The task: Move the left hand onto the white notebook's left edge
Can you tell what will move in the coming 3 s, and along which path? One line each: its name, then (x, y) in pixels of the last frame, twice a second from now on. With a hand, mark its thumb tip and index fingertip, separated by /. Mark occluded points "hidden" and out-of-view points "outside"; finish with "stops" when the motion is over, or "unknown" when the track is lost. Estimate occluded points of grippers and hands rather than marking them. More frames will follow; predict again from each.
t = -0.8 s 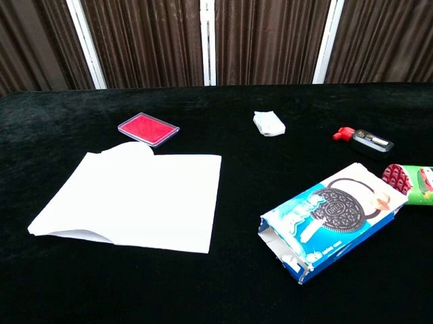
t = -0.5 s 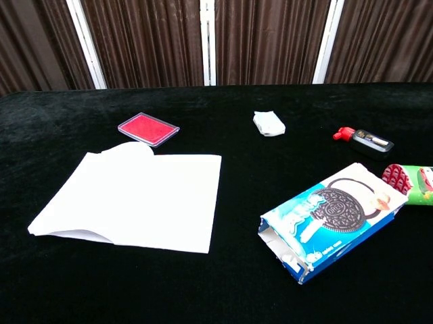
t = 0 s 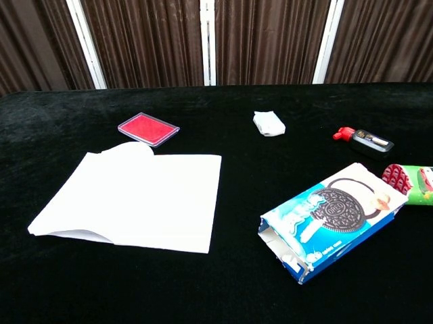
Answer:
white notebook: (133, 198) (133, 198) (133, 198) (135, 197) (138, 188) (146, 185) (172, 202)
left robot hand: outside (0, 219)/(37, 146) (50, 241)/(89, 168) (67, 229)/(101, 162) (68, 184)/(106, 138) (91, 167)/(124, 118) (117, 153)/(156, 102)

